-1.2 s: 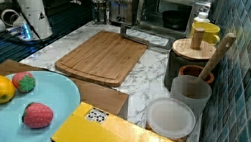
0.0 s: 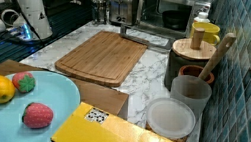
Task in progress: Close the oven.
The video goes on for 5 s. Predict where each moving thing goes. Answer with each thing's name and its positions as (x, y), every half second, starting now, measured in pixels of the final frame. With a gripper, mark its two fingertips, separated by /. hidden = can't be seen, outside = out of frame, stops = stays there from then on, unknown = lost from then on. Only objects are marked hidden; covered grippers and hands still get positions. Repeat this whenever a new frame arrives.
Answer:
glass toaster oven door: (149, 37) (149, 37) (149, 37) (149, 37) (149, 37) (149, 37) (149, 37) (150, 36) (150, 34) (151, 33) (151, 32)
black robot gripper: outside outside (143, 33)/(146, 32) (139, 41)/(142, 40) (141, 42)/(144, 41) (144, 41)/(147, 40) (147, 40)/(150, 39) (146, 37)/(150, 36) (146, 34)/(149, 33) (146, 31)/(149, 30) (147, 30)/(150, 29)

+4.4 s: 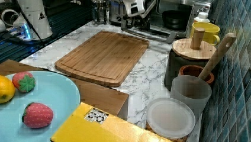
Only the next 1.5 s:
glass toaster oven door: (151, 33) (151, 32) (151, 31) (153, 27)
black robot gripper: (146, 31)/(149, 31) (146, 30)/(150, 30) (147, 29)/(150, 29) (149, 25)/(151, 25)

